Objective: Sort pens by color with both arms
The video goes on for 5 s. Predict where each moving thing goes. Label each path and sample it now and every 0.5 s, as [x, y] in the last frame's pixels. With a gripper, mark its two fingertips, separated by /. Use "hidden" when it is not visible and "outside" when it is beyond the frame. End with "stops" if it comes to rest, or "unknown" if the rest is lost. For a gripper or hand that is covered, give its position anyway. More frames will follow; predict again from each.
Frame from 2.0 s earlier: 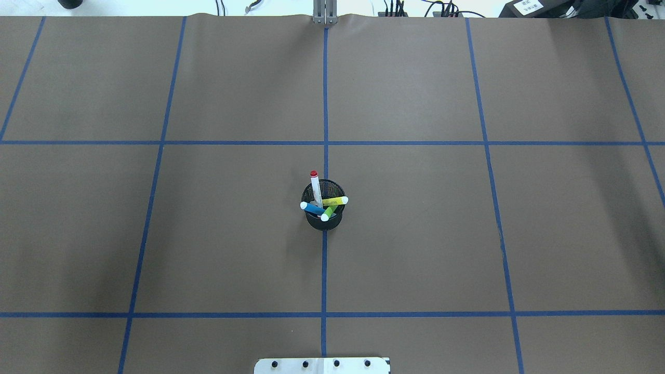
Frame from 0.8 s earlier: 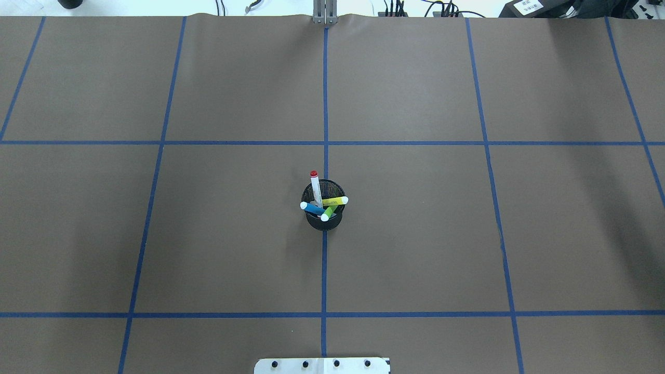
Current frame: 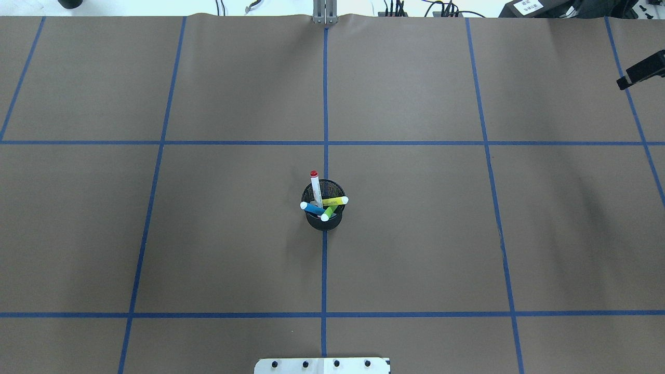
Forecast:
blue pen: [317, 210] [317, 210] [317, 210] [317, 210] hidden hidden [317, 210] [317, 210] [317, 210] [317, 206] [316, 191]
green pen: [330, 210] [330, 210] [330, 210] [330, 210] hidden hidden [330, 210] [330, 210] [330, 210] [330, 207] [329, 193]
yellow pen: [331, 202] [331, 202] [331, 202] [331, 202] hidden hidden [331, 202] [331, 202] [331, 202] [330, 200] [322, 191]
robot's left gripper: outside outside/[34, 84] [78, 95]/[114, 94] [90, 104]/[125, 103] [87, 105]/[123, 104] [84, 109]/[119, 112] stops
robot's right gripper: [616, 86]/[654, 74] [527, 84]/[566, 80] [466, 104]/[507, 106] [398, 131]/[444, 137] [335, 152]/[382, 163] [275, 161]/[317, 173] [276, 196]/[309, 201] [294, 204]/[313, 204] [298, 206]/[313, 206] [305, 207]/[313, 207] [305, 192]/[312, 191]

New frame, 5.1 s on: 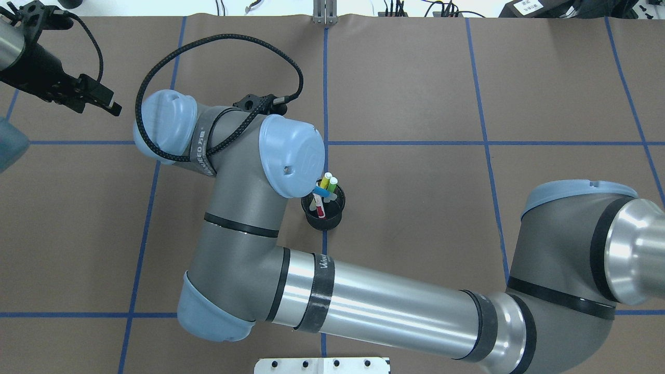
blue pen: [316, 189] hidden [344, 112] hidden hidden hidden hidden hidden [406, 105] stops
green pen: [329, 191] hidden hidden [327, 209] stops
robot's left gripper: [84, 109]/[119, 112] [85, 109]/[119, 112] [85, 108]/[119, 112] [85, 108]/[120, 111] [85, 108]/[119, 111] [86, 108]/[120, 111] [87, 107]/[121, 111] [92, 104]/[127, 106] [146, 109]/[183, 104] [217, 144]/[257, 132] [263, 178]/[306, 167]
robot's right gripper: [303, 186]/[311, 185] [309, 148]/[319, 148] [334, 108]/[344, 107] [354, 72]/[363, 71] [370, 61]/[378, 61] [386, 70]/[393, 70] [375, 84]/[397, 84] [366, 81]/[400, 81] [382, 85]/[419, 87] [426, 98]/[466, 95] [476, 120]/[519, 111]

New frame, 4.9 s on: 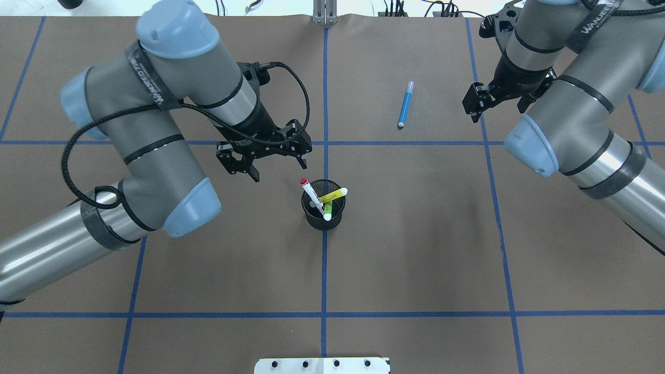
white marker with red cap: [315, 197] [315, 197] [315, 197] [315, 197] [315, 197] [317, 197] [320, 196] [310, 177] [310, 137] [322, 96] [349, 76]
robot's left gripper: [259, 175]/[302, 163] [287, 183]/[324, 174] [296, 183]/[317, 178] [297, 182]/[311, 180] [300, 182]/[310, 180] [303, 182]/[310, 180] [305, 179]/[313, 177] [290, 155]/[299, 153] [284, 121]/[293, 119] [298, 81]/[305, 78] [333, 70]/[339, 66]

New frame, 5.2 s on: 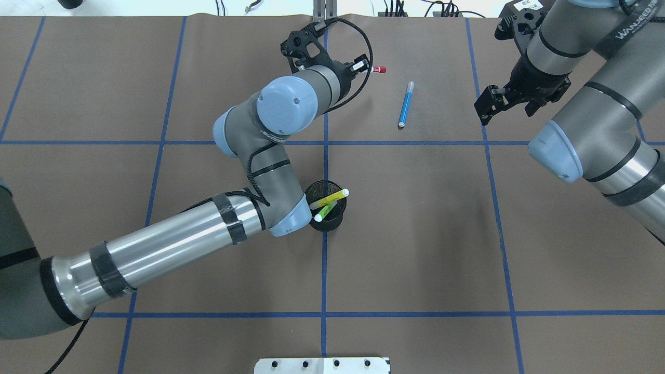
white marker with red cap: [364, 71] [371, 80] [378, 90] [384, 98] hidden hidden [379, 95] stops
robot's left gripper: [350, 69]/[356, 66] [364, 73]/[370, 70] [368, 77]/[375, 74] [364, 86]/[393, 72] [369, 89]/[405, 74] [351, 95]/[392, 85] [278, 102]/[325, 100] [202, 97]/[247, 105] [157, 89]/[197, 102] [146, 85]/[185, 99] [145, 84]/[183, 99]
robot's right gripper: [483, 122]/[524, 113] [485, 122]/[526, 114] [485, 122]/[526, 114] [485, 122]/[527, 114] [484, 122]/[525, 114] [477, 117]/[519, 111] [449, 116]/[492, 115] [392, 133]/[436, 141] [346, 155]/[390, 168] [312, 179]/[353, 192] [300, 197]/[331, 206]

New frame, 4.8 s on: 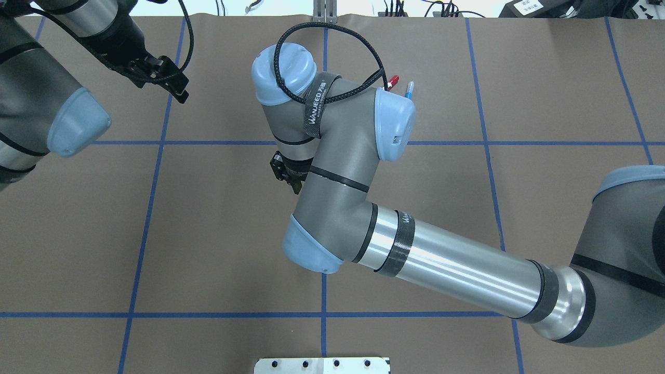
robot's right gripper: [300, 190]/[336, 202] [306, 204]/[328, 210] [314, 211]/[333, 215] [311, 217]/[329, 220] [311, 222]/[328, 224] stops

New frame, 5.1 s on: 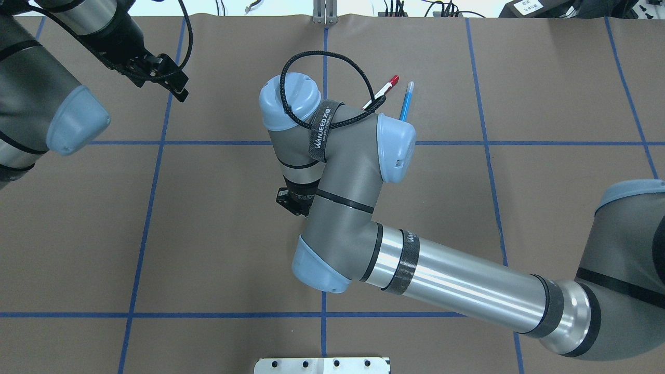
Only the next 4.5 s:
green pen: hidden hidden hidden [336, 134] hidden hidden [357, 43] [359, 54] hidden [354, 86]
robot's right gripper: [315, 222]/[323, 223] [313, 214]/[322, 215] [324, 203]/[334, 204] [329, 146]/[340, 147] [330, 92]/[340, 93] [328, 66]/[337, 67] [345, 70]/[352, 71] [351, 87]/[358, 88] [348, 92]/[361, 93] [337, 88]/[372, 92]

